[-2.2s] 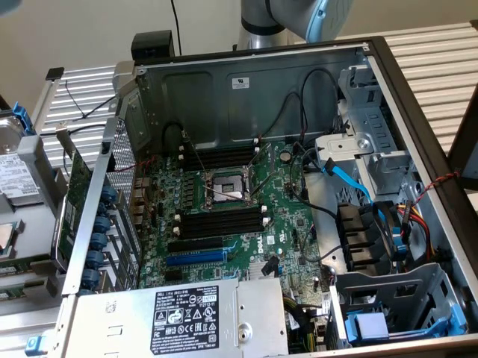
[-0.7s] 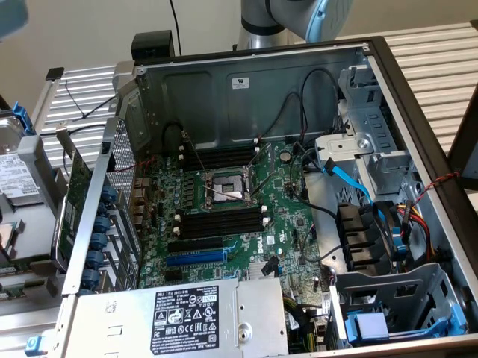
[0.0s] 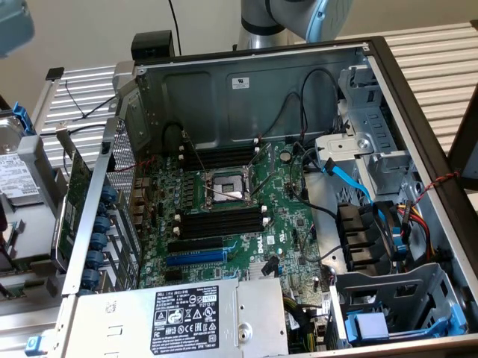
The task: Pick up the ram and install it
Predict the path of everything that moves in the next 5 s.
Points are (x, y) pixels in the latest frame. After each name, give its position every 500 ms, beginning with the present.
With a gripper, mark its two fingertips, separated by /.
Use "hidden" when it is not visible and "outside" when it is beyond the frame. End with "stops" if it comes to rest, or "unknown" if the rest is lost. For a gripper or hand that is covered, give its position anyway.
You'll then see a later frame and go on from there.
green RAM stick: (10, 289) (10, 289) (10, 289) (10, 289) (10, 289) (10, 288) (9, 279) (7, 270) (6, 259) (5, 244) (6, 229)
black two-finger gripper: (2, 294)/(13, 266) (7, 299)/(16, 272) (12, 302)/(19, 278) (16, 298)/(19, 284) (17, 295)/(19, 287) (18, 294)/(19, 289) outside outside outside outside outside

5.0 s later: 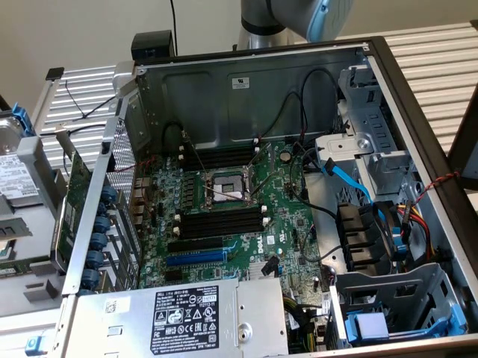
green RAM stick: (6, 229) (7, 213) (9, 196) (10, 179) (13, 164) (17, 156) (25, 153) (38, 151) (55, 149) (73, 147) (94, 144)
black two-finger gripper: outside outside outside (1, 181)/(4, 177) (9, 166)/(11, 161) (19, 158)/(21, 153) (31, 155)/(33, 150) (47, 152)/(49, 147) (66, 149)/(68, 144) (87, 146)/(88, 142) (107, 143)/(109, 139)

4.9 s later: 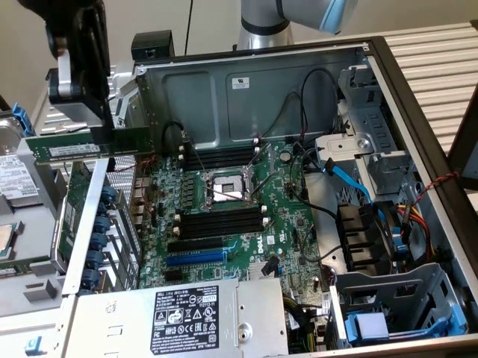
green RAM stick: (90, 145) (111, 142) (131, 140) (151, 137) (171, 134) (188, 129) (200, 120) (204, 116) (205, 113) (207, 110) (211, 110)
black two-finger gripper: (103, 144)/(105, 139) (124, 141)/(125, 136) (145, 138)/(146, 134) (165, 136)/(166, 131) (185, 133)/(186, 128) (203, 128)/(204, 123) (216, 119)/(216, 114) (219, 115)/(219, 110) (220, 111)/(220, 107) (222, 109)/(222, 104) (226, 108)/(226, 104)

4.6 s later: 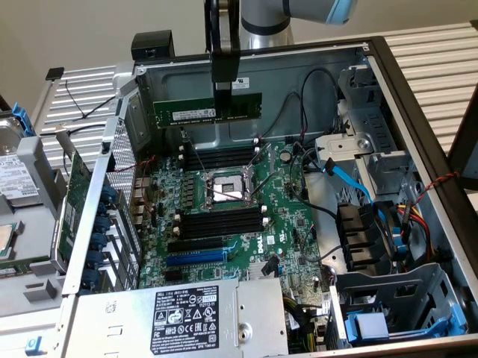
green RAM stick: (208, 110) (212, 110) (214, 112) (215, 116) (216, 119) (217, 123) (218, 126) (218, 130) (217, 135) (216, 140) (215, 144)
black two-finger gripper: (223, 109)/(223, 104) (226, 108)/(226, 104) (229, 110)/(229, 106) (230, 114)/(230, 110) (231, 118)/(231, 113) (231, 121)/(231, 117) (232, 125)/(232, 120) (231, 129)/(231, 124) (230, 134)/(230, 129) (229, 138)/(229, 134) (228, 143)/(228, 138)

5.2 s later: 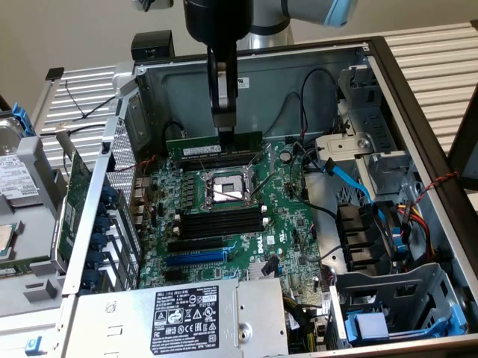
green RAM stick: (214, 146) (215, 148) (215, 150) (215, 154) (216, 160) (216, 165) (216, 171) (217, 176) (218, 182) (218, 187) (218, 190)
black two-finger gripper: (227, 145)/(227, 140) (227, 147)/(227, 142) (227, 148)/(227, 144) (227, 152)/(227, 148) (227, 158)/(227, 153) (228, 163)/(228, 159) (228, 169)/(228, 164) (229, 175)/(229, 170) (229, 180)/(229, 176) (229, 186)/(229, 181) (229, 189)/(229, 184)

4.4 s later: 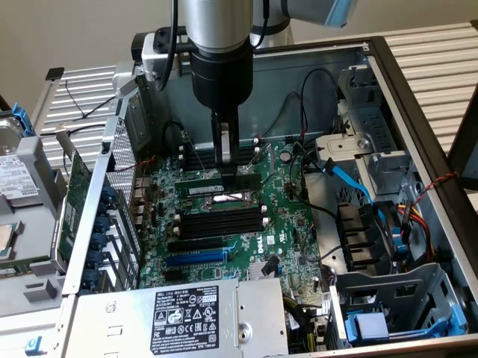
green RAM stick: (218, 186) (218, 189) (218, 192) (218, 195) (218, 197) (218, 199) (218, 201) (219, 204) (219, 206) stops
black two-finger gripper: (229, 185)/(229, 181) (229, 188)/(229, 183) (229, 191)/(229, 186) (229, 194)/(229, 189) (229, 196)/(229, 191) (229, 198)/(229, 193) (229, 200)/(229, 195) (229, 203)/(229, 198) (229, 205)/(229, 200) stops

